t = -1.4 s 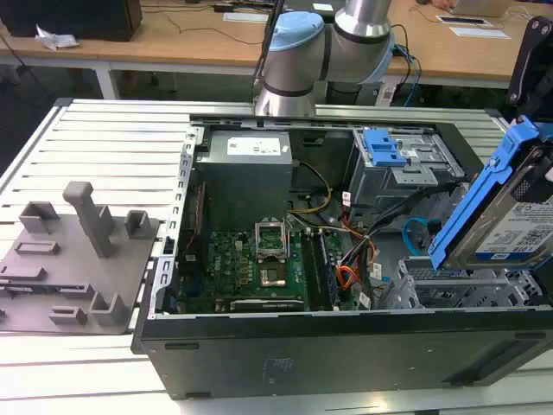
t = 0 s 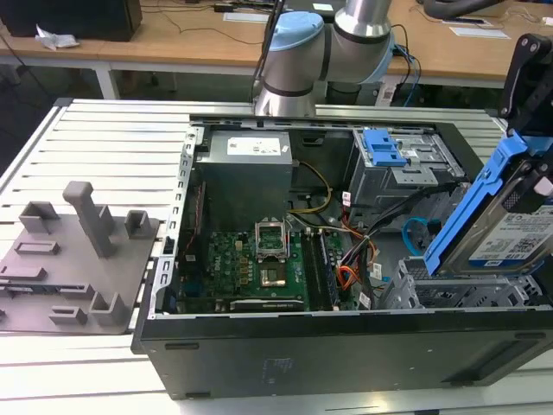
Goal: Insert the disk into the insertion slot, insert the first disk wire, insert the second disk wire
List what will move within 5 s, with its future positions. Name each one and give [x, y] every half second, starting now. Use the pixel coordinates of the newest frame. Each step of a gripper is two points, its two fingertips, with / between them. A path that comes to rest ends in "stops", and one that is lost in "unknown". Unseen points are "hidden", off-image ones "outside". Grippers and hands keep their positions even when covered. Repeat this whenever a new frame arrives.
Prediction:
hard disk in blue caddy: [518, 209] [515, 213] [513, 216] [511, 220] [509, 224] [505, 228] [499, 219] [494, 216] [491, 221] [488, 227] [487, 228]
gripper: [501, 178]/[519, 201] [496, 185]/[513, 208] [494, 187]/[511, 211] [493, 190]/[509, 213] [490, 193]/[506, 216] [488, 197]/[503, 220] [479, 187]/[494, 209] [476, 185]/[490, 207] [473, 190]/[487, 212] [469, 196]/[482, 217] [467, 198]/[481, 220]

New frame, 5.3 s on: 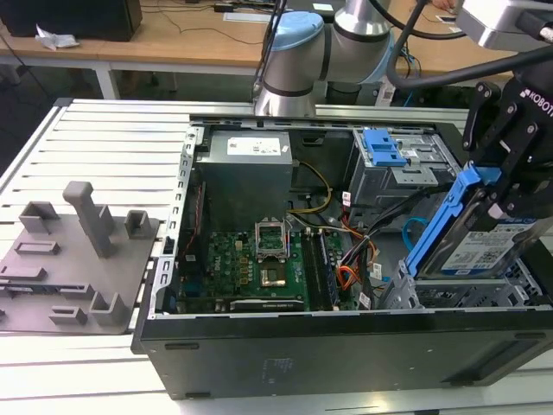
hard disk in blue caddy: [486, 229] [484, 233] [480, 237] [477, 241] [475, 242] [475, 242] [457, 267] [439, 291] stops
gripper: [467, 200]/[480, 221] [465, 202]/[478, 224] [461, 207]/[474, 228] [459, 211]/[471, 232] [459, 212]/[471, 233] [459, 212]/[471, 233] [458, 209]/[472, 235] [457, 209]/[473, 235] [461, 217]/[468, 228] [464, 222]/[464, 222] [464, 222]/[464, 223]

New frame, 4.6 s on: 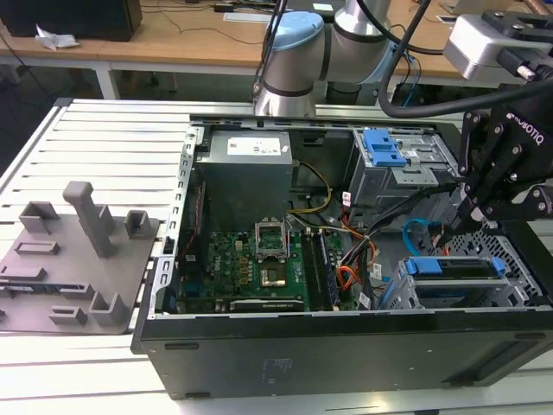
gripper: [464, 222]/[464, 222] [464, 222]/[464, 223] [477, 219]/[478, 219] [484, 218]/[484, 218] [481, 221]/[482, 222] [475, 231]/[475, 231] [470, 237]/[470, 237] [468, 240]/[469, 240] [468, 240]/[468, 240] [468, 240]/[468, 240] [465, 235]/[471, 245]

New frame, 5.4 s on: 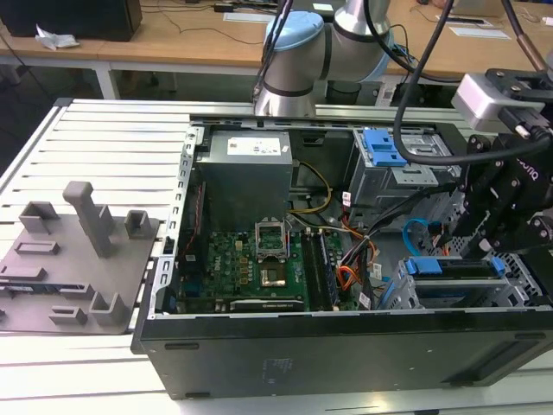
gripper: [463, 230]/[474, 250] [459, 224]/[470, 242] [452, 211]/[462, 229] [449, 206]/[458, 223] [450, 204]/[460, 221] [450, 206]/[460, 222] [449, 207]/[458, 223] [453, 212]/[462, 228] [452, 215]/[460, 231] [452, 216]/[459, 232] [454, 222]/[456, 226]

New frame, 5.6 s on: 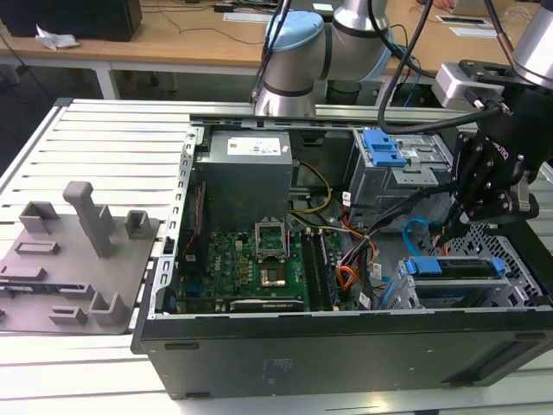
black power connector with multicolored wires: [453, 228] [450, 224] [452, 228] [454, 232] [455, 233] [458, 233] [461, 237] [462, 239] [463, 240] [465, 243] [468, 247]
gripper: [454, 222]/[456, 226] [451, 216]/[453, 220] [454, 222]/[456, 226] [457, 226]/[458, 230] [457, 226]/[458, 230] [460, 226]/[462, 230] [464, 229]/[465, 233] [466, 233]/[467, 237] [466, 234]/[467, 238] [466, 235]/[468, 240] [472, 242]/[474, 247]

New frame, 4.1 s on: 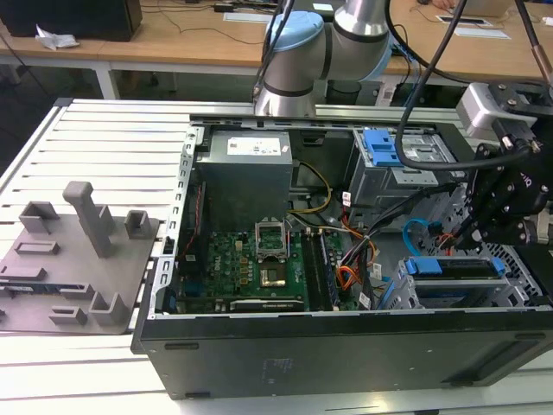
black power connector with multicolored wires: [463, 240] [466, 244] [468, 248] [471, 251] [473, 254] [472, 254] [472, 254] [471, 255] stops
gripper: [466, 234]/[467, 238] [467, 237]/[469, 241] [473, 243]/[475, 247] [475, 246]/[478, 251] [475, 248]/[478, 253] stops

